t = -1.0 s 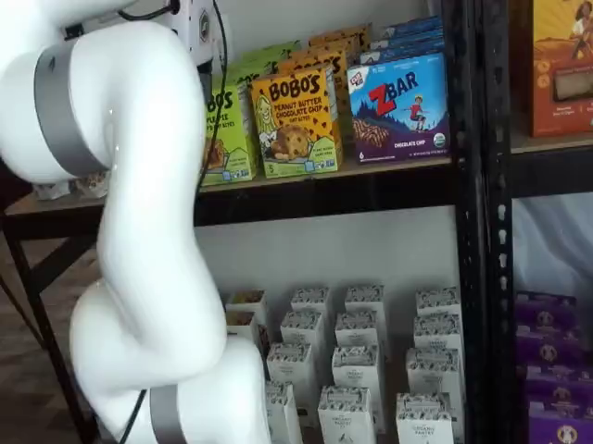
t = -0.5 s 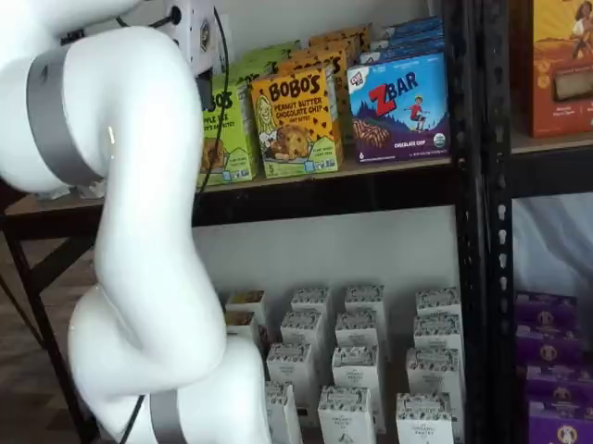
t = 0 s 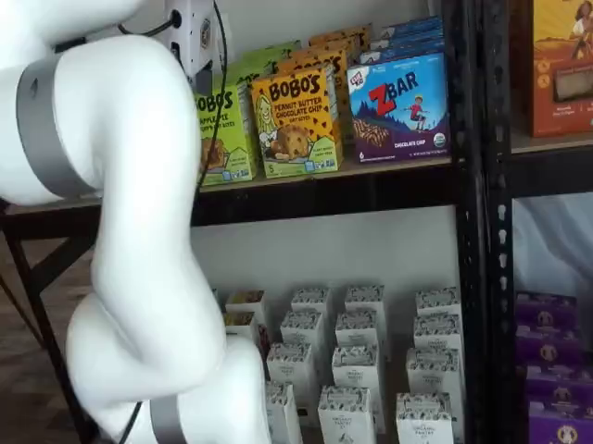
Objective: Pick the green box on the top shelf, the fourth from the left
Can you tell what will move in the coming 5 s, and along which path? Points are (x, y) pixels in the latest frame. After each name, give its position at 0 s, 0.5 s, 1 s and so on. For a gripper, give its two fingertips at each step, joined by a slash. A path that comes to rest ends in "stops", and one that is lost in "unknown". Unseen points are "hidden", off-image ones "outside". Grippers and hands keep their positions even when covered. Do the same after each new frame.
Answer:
white gripper with black fingers: (178, 132)/(204, 93) (187, 122)/(212, 86) (197, 112)/(219, 79) (207, 102)/(227, 72) (215, 107)/(232, 79) (216, 111)/(232, 84) (217, 118)/(232, 92) (219, 122)/(232, 96) (219, 124)/(231, 98) (220, 124)/(230, 102) (221, 125)/(229, 106)

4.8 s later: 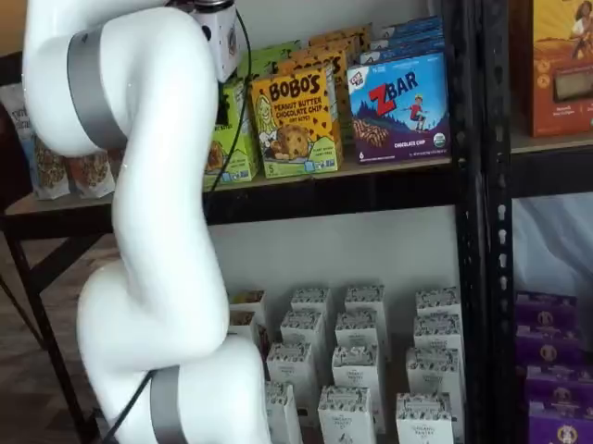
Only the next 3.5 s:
green Bobo's apple pie box: (214, 135) (214, 135) (215, 135) (214, 134) (210, 132) (205, 132) (200, 132) (196, 131)
white gripper with black fingers: (221, 125)/(230, 105) (221, 125)/(229, 109) (221, 124)/(229, 110) (221, 123)/(228, 109) (217, 120)/(224, 106) (211, 118)/(219, 104) (206, 117)/(214, 102) (201, 116)/(210, 101)

